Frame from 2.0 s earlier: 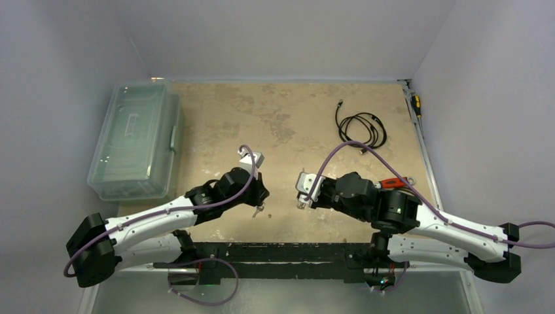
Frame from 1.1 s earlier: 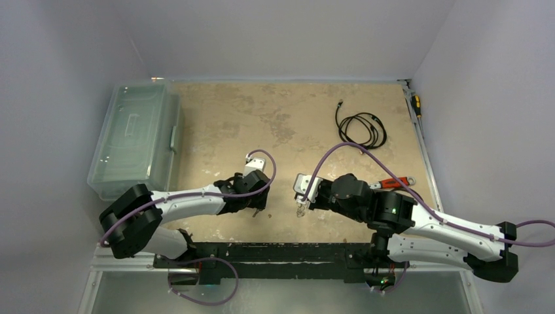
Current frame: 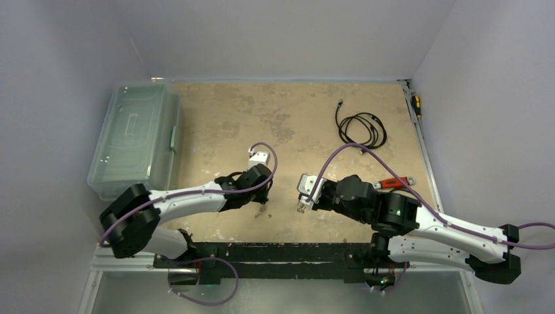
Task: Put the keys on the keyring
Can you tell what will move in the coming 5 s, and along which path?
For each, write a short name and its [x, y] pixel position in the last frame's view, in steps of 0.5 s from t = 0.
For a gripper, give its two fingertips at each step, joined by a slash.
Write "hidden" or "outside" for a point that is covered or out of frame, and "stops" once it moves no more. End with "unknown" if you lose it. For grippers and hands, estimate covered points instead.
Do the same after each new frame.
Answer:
robot's left gripper: [262, 191]/[266, 192] [266, 184]/[270, 185] [259, 198]/[264, 199] [250, 194]/[271, 198] [250, 194]/[268, 201] [257, 176]/[272, 192] [245, 206]/[259, 216] [256, 210]/[263, 214] stops

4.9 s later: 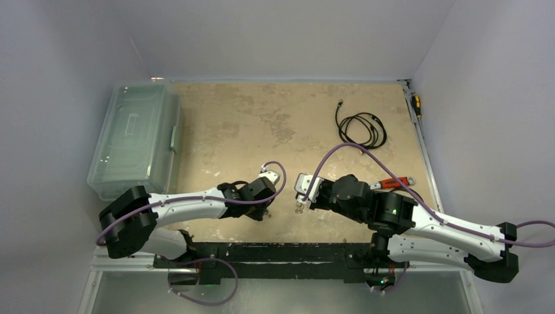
small dark-headed key: [266, 213] [266, 213] [266, 213] [266, 213] [266, 213] [266, 213] [265, 208] [265, 198] [270, 193] [275, 201] [277, 209]
metal plate with keyrings: [301, 194] [301, 194] [301, 194] [301, 194] [301, 194] [301, 194] [298, 196] [290, 202] [286, 213] [284, 216] [282, 217]
robot's left gripper: [257, 210]/[262, 213] [258, 212]/[262, 214] [260, 212]/[263, 214] [258, 213]/[262, 215] [261, 213]/[264, 215] [263, 213]/[264, 213] [263, 206]/[264, 207] [264, 196]/[265, 197] [267, 189]/[268, 190] [270, 195]/[270, 196] [273, 207]/[274, 208]
robot's right gripper: [305, 184]/[305, 184] [305, 184]/[305, 184] [305, 184]/[305, 184] [305, 184]/[305, 184] [305, 184]/[305, 184] [305, 184]/[305, 184] [302, 187]/[302, 187] [293, 194]/[293, 194] [288, 202]/[288, 202] [285, 210]/[285, 210] [285, 210]/[285, 210]

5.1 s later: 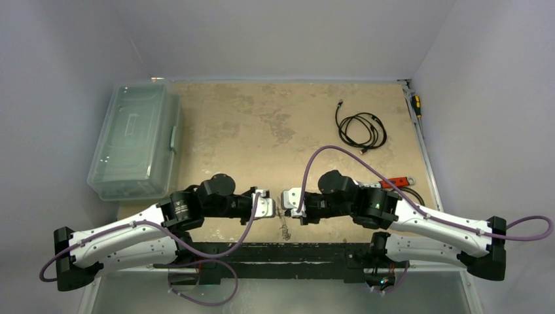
small dark-headed key: [277, 211] [277, 213] [278, 218] [278, 217] [278, 216] [278, 216] [278, 218] [282, 213] [287, 201] [294, 192] [295, 192]
metal plate with keyrings: [282, 218] [283, 221] [283, 224] [282, 222] [282, 222] [282, 222] [282, 221] [285, 214] [290, 203] [296, 196] [297, 198]
robot's left gripper: [275, 209]/[275, 210] [277, 213]/[277, 215] [278, 219]/[278, 220] [278, 219]/[278, 220] [278, 219]/[278, 221] [279, 220]/[279, 221] [278, 221]/[278, 222] [278, 204]/[276, 231] [263, 171]/[273, 202] [262, 168]/[271, 199] [264, 176]/[269, 207]
robot's right gripper: [285, 213]/[285, 213] [284, 215]/[284, 215] [284, 216]/[284, 216] [283, 217]/[283, 217] [284, 217]/[284, 217] [283, 216]/[283, 216] [283, 214]/[283, 214] [283, 213]/[283, 213] [289, 198]/[289, 198] [302, 185]/[302, 185] [301, 187]/[301, 187]

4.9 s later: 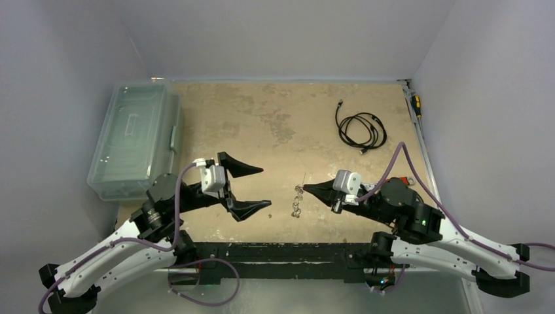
small dark-headed key: [298, 189] [272, 207] [267, 206] stops
metal plate with keyrings: [300, 196] [276, 214] [273, 210] [271, 208] [269, 212] [270, 215] [269, 213] stops
robot's left gripper: [264, 170]/[270, 201] [263, 188]/[265, 211] [260, 189]/[262, 205] [264, 194]/[265, 207] [265, 195]/[265, 206] [265, 196]/[266, 206] [266, 199]/[266, 202] [265, 198]/[265, 199] [265, 202]/[265, 203] stops
robot's right gripper: [302, 186]/[302, 186] [281, 200]/[281, 200] [271, 200]/[271, 200] [269, 200]/[269, 200] [266, 202]/[266, 202] [266, 203]/[266, 203] [266, 202]/[266, 202] [265, 206]/[266, 198] [267, 206]/[268, 193] [269, 206]/[269, 198] [268, 205]/[268, 198]

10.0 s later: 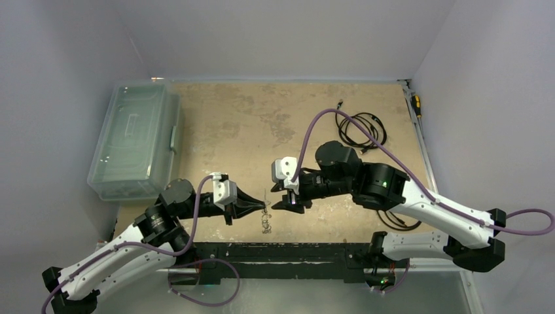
robot's right gripper: [272, 206]/[271, 191] [268, 210]/[266, 197] [266, 206]/[265, 197] [264, 204]/[264, 204] [267, 208]/[267, 208] [260, 205]/[260, 205] [259, 204]/[259, 204] [264, 201]/[264, 201] [264, 201]/[264, 201] [260, 203]/[260, 203] [259, 203]/[259, 203]

